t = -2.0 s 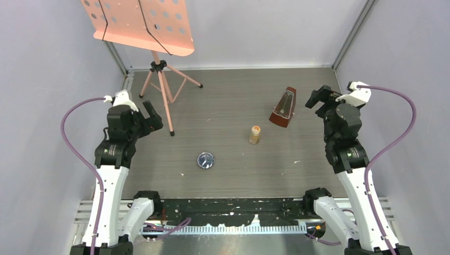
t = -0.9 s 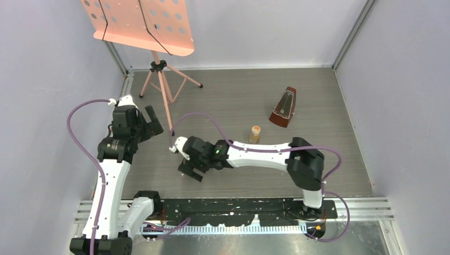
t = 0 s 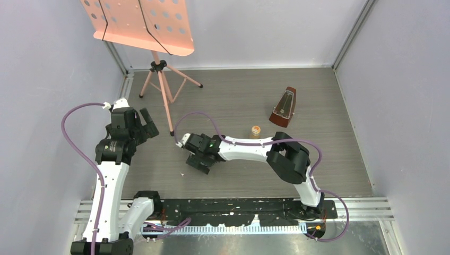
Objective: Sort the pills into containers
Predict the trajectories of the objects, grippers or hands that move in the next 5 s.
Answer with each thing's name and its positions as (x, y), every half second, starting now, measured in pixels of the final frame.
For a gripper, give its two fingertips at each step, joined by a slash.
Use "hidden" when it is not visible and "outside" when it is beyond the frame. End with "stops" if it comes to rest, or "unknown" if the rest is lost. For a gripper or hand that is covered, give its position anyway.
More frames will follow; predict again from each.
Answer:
round blue pill organizer with clear lid: hidden (207, 159) hidden (212, 137) (209, 135) (209, 128) (209, 131) (210, 134) stops
robot's left gripper: (131, 138)/(152, 128) (132, 138)/(153, 128) (145, 138)/(165, 129) (176, 132)/(189, 127) (190, 134)/(198, 129) (191, 121)/(199, 133) (203, 121)/(209, 140) (204, 123)/(210, 140) (206, 125)/(211, 142) (208, 127)/(211, 141) (205, 130)/(209, 146)
robot's right gripper: (206, 167)/(215, 150) (206, 166)/(216, 151) (211, 163)/(219, 150) (213, 146)/(219, 130) (208, 145)/(213, 128) (209, 140)/(210, 123) (211, 143)/(211, 128) (212, 146)/(211, 131) stops

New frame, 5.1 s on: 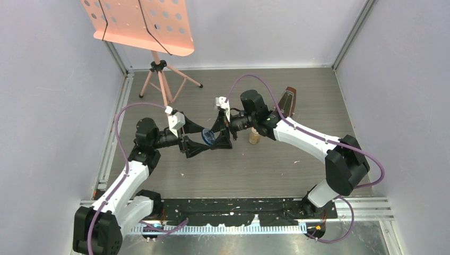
round blue pill organizer with clear lid: (208, 137) (209, 137) (208, 137) (208, 136) (210, 141) (215, 149) (218, 156) (219, 160) (219, 161) (219, 163) (226, 160)
robot's left gripper: (205, 130)/(209, 146) (207, 129)/(210, 145) (207, 132)/(210, 145) (204, 130)/(209, 142) (206, 134)/(212, 147) (214, 147)/(222, 160) (215, 149)/(223, 161) (217, 150)/(224, 163) (217, 150)/(224, 164) (216, 152)/(222, 165) (219, 158)/(219, 158)
robot's right gripper: (210, 148)/(210, 134) (210, 148)/(210, 133) (210, 149)/(210, 135) (211, 149)/(213, 133) (213, 149)/(217, 136) (214, 149)/(224, 140) (220, 158)/(230, 149) (218, 158)/(226, 151) (220, 158)/(224, 154) (221, 158)/(222, 158) (227, 159)/(227, 159)

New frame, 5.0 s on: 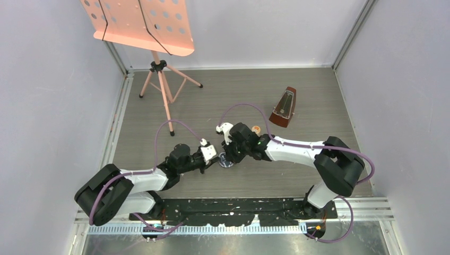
round blue pill organizer with clear lid: (226, 160) (225, 161) (224, 160) (224, 159) (224, 159) (224, 159) (224, 159) (224, 159) (225, 155) (223, 147) (218, 144)
robot's left gripper: (219, 158)/(219, 158) (211, 149)/(213, 152) (186, 133)/(203, 138) (179, 133)/(198, 136) (182, 141)/(199, 142) (181, 144)/(198, 145) (170, 142)/(187, 140) (170, 145)/(188, 144) (171, 144)/(189, 144) (189, 143)/(205, 149) (206, 136)/(220, 148)
robot's right gripper: (227, 159)/(227, 159) (222, 161)/(232, 152) (220, 149)/(235, 141) (220, 158)/(231, 152) (222, 158)/(230, 155) (218, 159)/(232, 148) (217, 164)/(225, 148) (219, 165)/(225, 151) (222, 166)/(227, 152) (222, 141)/(235, 138) (210, 140)/(223, 146)

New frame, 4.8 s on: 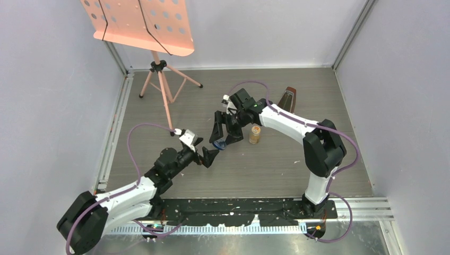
round blue pill organizer with clear lid: (219, 144) (216, 144) (216, 143) (215, 141) (209, 139) (210, 139) stops
robot's left gripper: (203, 138)/(218, 149) (209, 136)/(222, 148) (209, 136)/(219, 146) (209, 137)/(218, 144) (206, 134)/(214, 138) (199, 132)/(213, 143) stops
robot's right gripper: (212, 141)/(225, 144) (208, 139)/(221, 146) (209, 139)/(220, 146) (208, 137)/(220, 144) (202, 134)/(213, 143) (204, 134)/(215, 143) stops

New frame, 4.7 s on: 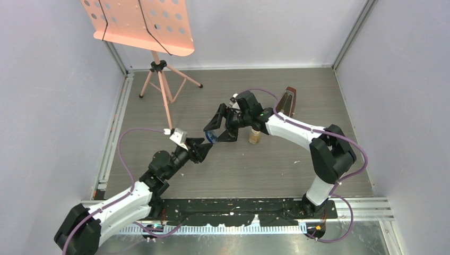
round blue pill organizer with clear lid: (212, 137) (210, 135) (208, 133) (207, 132) (205, 131) (203, 129) (201, 128) (201, 134) (211, 138) (219, 142) (220, 144)
robot's left gripper: (203, 138)/(210, 142) (204, 139)/(210, 142) (203, 137)/(209, 140) (200, 134)/(207, 136) (198, 131)/(206, 133) (200, 129)/(207, 131) (188, 127)/(195, 127) (184, 121)/(192, 120) (179, 128)/(193, 128) (200, 136)/(212, 146) (214, 142)/(222, 153)
robot's right gripper: (205, 131)/(216, 141) (204, 131)/(215, 140) (201, 130)/(213, 138) (200, 125)/(211, 134) (198, 124)/(210, 133) (197, 124)/(208, 133) (196, 125)/(208, 134) (198, 139)/(211, 147) (214, 138)/(227, 145) (223, 150)/(237, 152) (223, 151)/(236, 152)

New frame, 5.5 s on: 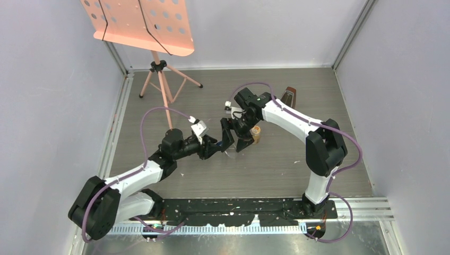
robot's left gripper: (217, 141)/(220, 146) (220, 142)/(221, 144) (215, 138)/(217, 139) (213, 140)/(215, 141) (211, 139)/(213, 140) (201, 133)/(212, 139) (165, 131)/(184, 131) (154, 134)/(175, 131) (153, 136)/(173, 131) (164, 135)/(184, 134) (172, 136)/(191, 137)
robot's right gripper: (223, 151)/(236, 152) (221, 148)/(235, 149) (217, 135)/(233, 134) (223, 135)/(237, 125) (218, 140)/(225, 129) (218, 129)/(219, 129) (217, 129)/(217, 128) (218, 135)/(219, 131) (218, 131)/(224, 119) (248, 116)/(262, 113) (251, 129)/(268, 126)

